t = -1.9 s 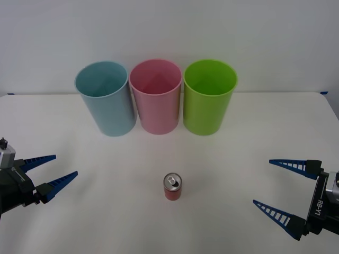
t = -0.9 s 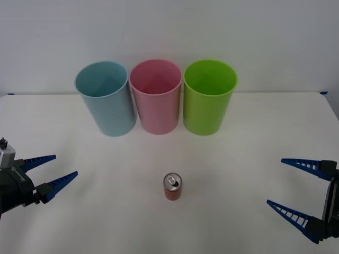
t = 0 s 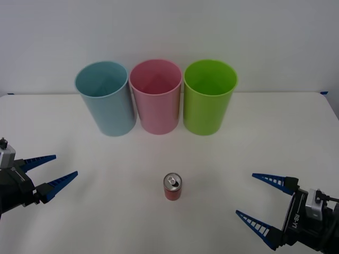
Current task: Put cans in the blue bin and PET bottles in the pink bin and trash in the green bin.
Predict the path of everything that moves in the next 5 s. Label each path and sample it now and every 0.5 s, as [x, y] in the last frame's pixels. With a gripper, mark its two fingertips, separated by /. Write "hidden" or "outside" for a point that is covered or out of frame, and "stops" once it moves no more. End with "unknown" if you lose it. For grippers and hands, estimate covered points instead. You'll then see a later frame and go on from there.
red soda can: [173, 187] [173, 187] [173, 187] [173, 187] [173, 187] [173, 187] [172, 187] [171, 187] [179, 174] [166, 142] [139, 98]
right gripper: [252, 175]/[236, 211] [232, 173]/[215, 207] [213, 175]/[196, 206] [194, 173]/[176, 204] [178, 172]/[159, 202] [174, 170]/[154, 200] [173, 172]/[156, 196] [172, 174]/[159, 191] [180, 161]/[167, 176] [170, 130]/[151, 143] [145, 86]/[123, 97]

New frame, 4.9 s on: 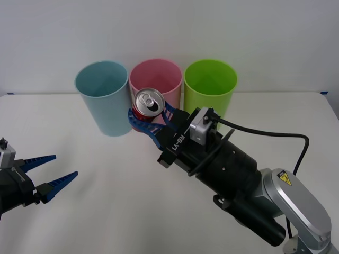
red soda can: [146, 110] [121, 68] [101, 50] [89, 42] [90, 52] [90, 57] [91, 57] hidden hidden hidden hidden
right gripper: [152, 98]/[130, 110] [127, 55]/[103, 64] [106, 40]/[84, 48] [93, 34]/[74, 41] [95, 45]/[77, 52] [95, 50]/[77, 57] [98, 47]/[76, 57] [104, 38]/[69, 60] [100, 19]/[61, 41] [121, 18]/[84, 42] [163, 47]/[132, 76]

